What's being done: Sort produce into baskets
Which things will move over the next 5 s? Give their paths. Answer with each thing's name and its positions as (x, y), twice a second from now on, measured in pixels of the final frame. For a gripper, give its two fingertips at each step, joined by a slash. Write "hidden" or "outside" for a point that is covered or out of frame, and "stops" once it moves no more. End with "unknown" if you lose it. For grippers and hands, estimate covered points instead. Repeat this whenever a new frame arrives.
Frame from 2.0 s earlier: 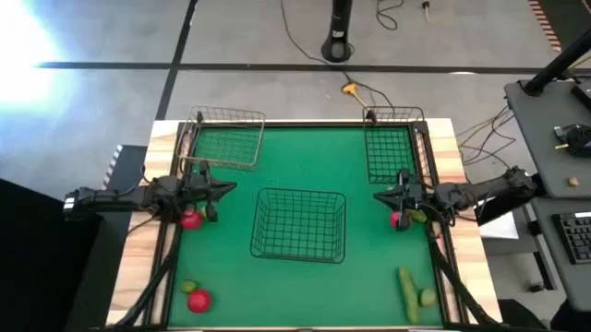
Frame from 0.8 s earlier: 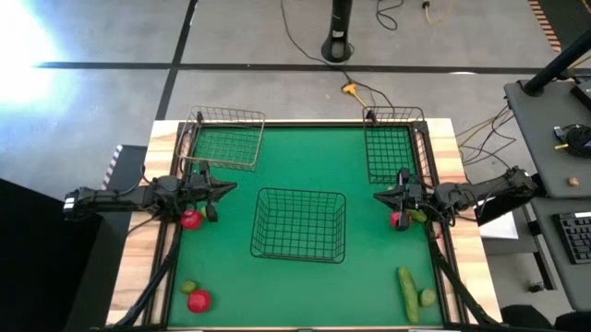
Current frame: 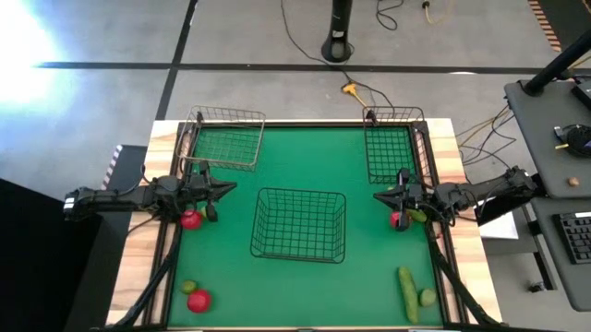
robot's right gripper: (371, 198)/(371, 198) (371, 198)/(371, 198) (372, 197)/(372, 197) (385, 228)/(385, 228) (388, 254)/(388, 254) (380, 258)/(380, 258) (400, 235)/(400, 234) (401, 234)/(402, 217) (404, 233)/(406, 210) (398, 227)/(411, 209) (395, 225)/(409, 209)

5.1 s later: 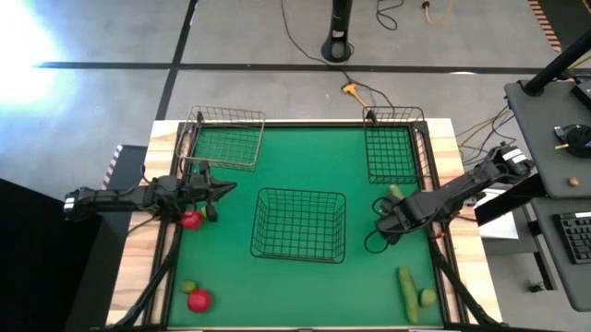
red tomato: hidden hidden (400, 232) (391, 231) (387, 193) (392, 146) (395, 150) stops
robot's right gripper: (394, 227)/(408, 211) (391, 236)/(403, 220) (392, 237)/(401, 223) (379, 243)/(387, 228) (373, 194)/(383, 178) (382, 144)/(395, 132) (388, 154)/(398, 141) (389, 160)/(398, 146) (386, 153)/(396, 138) (370, 131)/(382, 114) (351, 151)/(360, 130)

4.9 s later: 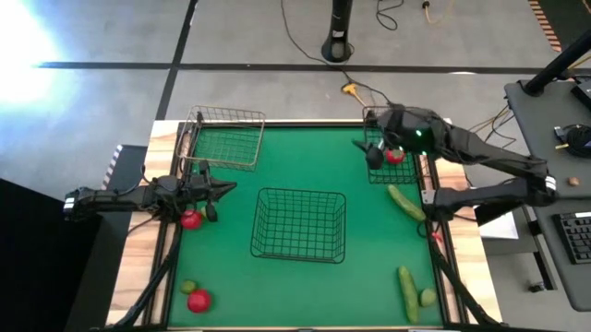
red tomato: (191, 219) (191, 219) (191, 219) (191, 219) (191, 219) (191, 219) (191, 219) (191, 219) (191, 219) (191, 222) (196, 241)
robot's left gripper: (237, 185)/(237, 185) (235, 181)/(235, 181) (220, 168)/(220, 168) (205, 176)/(205, 176) (236, 170)/(236, 170) (222, 198)/(222, 198) (202, 207)/(203, 209) (196, 201)/(205, 216) (190, 211)/(198, 230) (188, 214)/(198, 233) (198, 226)/(208, 245)
robot's right gripper: (352, 141)/(363, 121) (338, 198)/(339, 174) (338, 220)/(336, 194) (339, 227)/(336, 201) (346, 244)/(341, 217) (355, 254)/(350, 226) (355, 255)/(351, 227) (355, 254)/(351, 226) stops

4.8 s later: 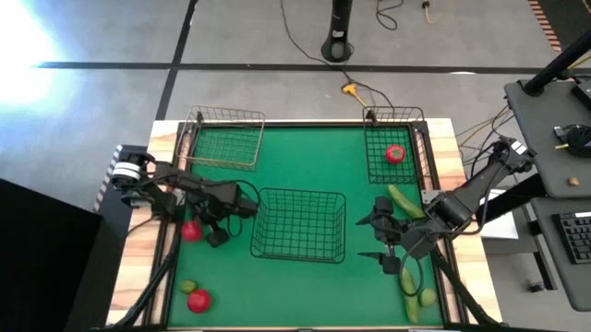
red tomato: (192, 231) (201, 255) hidden hidden hidden (228, 238) (235, 243) (240, 241) (235, 237) stops
robot's left gripper: (194, 223)/(204, 241) (201, 235)/(211, 254) (193, 248)/(209, 265) (197, 255)/(215, 267) (203, 256)/(215, 264) (208, 243)/(222, 254) (216, 245)/(232, 257) (224, 242)/(240, 255) (224, 235)/(240, 247) (230, 231)/(247, 242) (232, 228)/(249, 239)

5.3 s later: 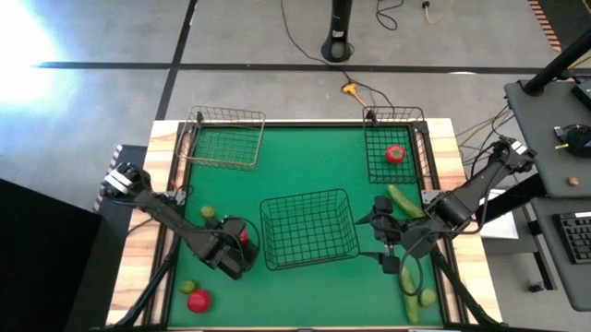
red tomato: (238, 236) (252, 217) (280, 182) (304, 155) (308, 162) (308, 166) (308, 166) (307, 167) (306, 167) (305, 170) (303, 178)
black wire basket: (308, 230) (308, 230) (308, 230) (307, 230) (303, 233) (301, 236) (301, 237) (298, 239) (296, 242) (294, 247) (294, 247)
robot's left gripper: (235, 231)/(248, 241) (250, 196)/(266, 208) (296, 141)/(309, 153) (301, 145)/(314, 155) (306, 156)/(317, 166) (307, 158)/(318, 169) (307, 159)/(318, 170) (308, 159)/(318, 170) (304, 159)/(314, 171) (300, 165)/(311, 175) (301, 175)/(313, 185)
robot's right gripper: (358, 252)/(355, 225) (352, 210)/(361, 185) (356, 208)/(364, 186) (353, 243)/(356, 220) (353, 273)/(349, 249) (354, 216)/(361, 193) (335, 220)/(336, 198) (327, 222)/(329, 199) (310, 233)/(308, 210) (332, 232)/(333, 207) (352, 254)/(349, 227)

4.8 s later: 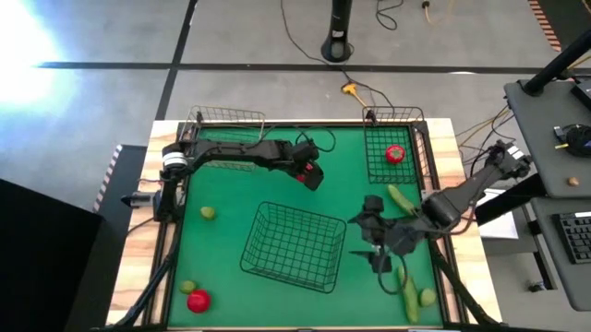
red tomato: (304, 172) (303, 185) (303, 182) (303, 182) (303, 182) (303, 180) (307, 184) (307, 179) (336, 165) (372, 148) (383, 132)
robot's left gripper: (302, 168)/(313, 177) (300, 178)/(313, 189) (303, 165)/(318, 179) (281, 153)/(296, 173) (247, 176)/(256, 205) (244, 185)/(253, 210) (245, 186)/(253, 210) (245, 184)/(253, 210) (248, 186)/(255, 213) (247, 181)/(256, 209) (243, 171)/(254, 198)
robot's right gripper: (350, 250)/(347, 223) (350, 251)/(348, 225) (345, 239)/(346, 214) (337, 207)/(338, 184) (323, 195)/(320, 174) (304, 188)/(299, 168) (308, 192)/(301, 175) (307, 188)/(304, 171) (313, 180)/(312, 164) (365, 143)/(376, 127) (385, 135)/(401, 129)

